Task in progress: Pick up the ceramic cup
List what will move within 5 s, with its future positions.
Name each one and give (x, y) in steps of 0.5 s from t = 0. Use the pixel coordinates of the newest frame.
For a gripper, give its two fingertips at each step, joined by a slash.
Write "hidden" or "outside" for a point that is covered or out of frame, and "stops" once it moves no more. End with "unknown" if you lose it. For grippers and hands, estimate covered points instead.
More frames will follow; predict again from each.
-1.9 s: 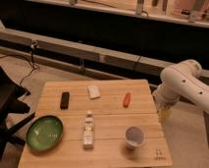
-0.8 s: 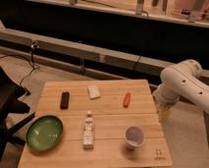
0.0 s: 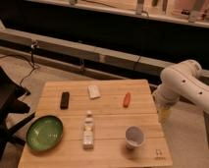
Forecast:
robot's right gripper: (161, 120)/(155, 97) (159, 122)/(152, 98) (158, 123)/(150, 99) (156, 123)/(148, 100) (154, 124)/(144, 101) (152, 125)/(141, 102) (151, 126)/(139, 104) (149, 128)/(137, 105) (147, 129)/(134, 106) (144, 130)/(132, 107) (143, 131)/(130, 108)

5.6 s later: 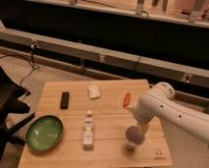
white cup: (134, 138) (134, 138) (134, 138) (134, 138) (134, 138) (134, 138) (134, 138) (134, 138) (134, 137) (133, 134) (132, 133)
robot's right gripper: (141, 132)/(128, 109) (139, 133)/(126, 110) (138, 134)/(125, 111) (137, 134)/(124, 112) (137, 135)/(124, 113) (136, 135)/(123, 113) (136, 136)/(123, 114) (134, 133)/(124, 116) (132, 131)/(124, 117) (130, 126)/(127, 121) (130, 124)/(127, 120)

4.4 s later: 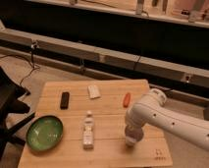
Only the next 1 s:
white cup: (134, 135) (132, 133) (130, 132)

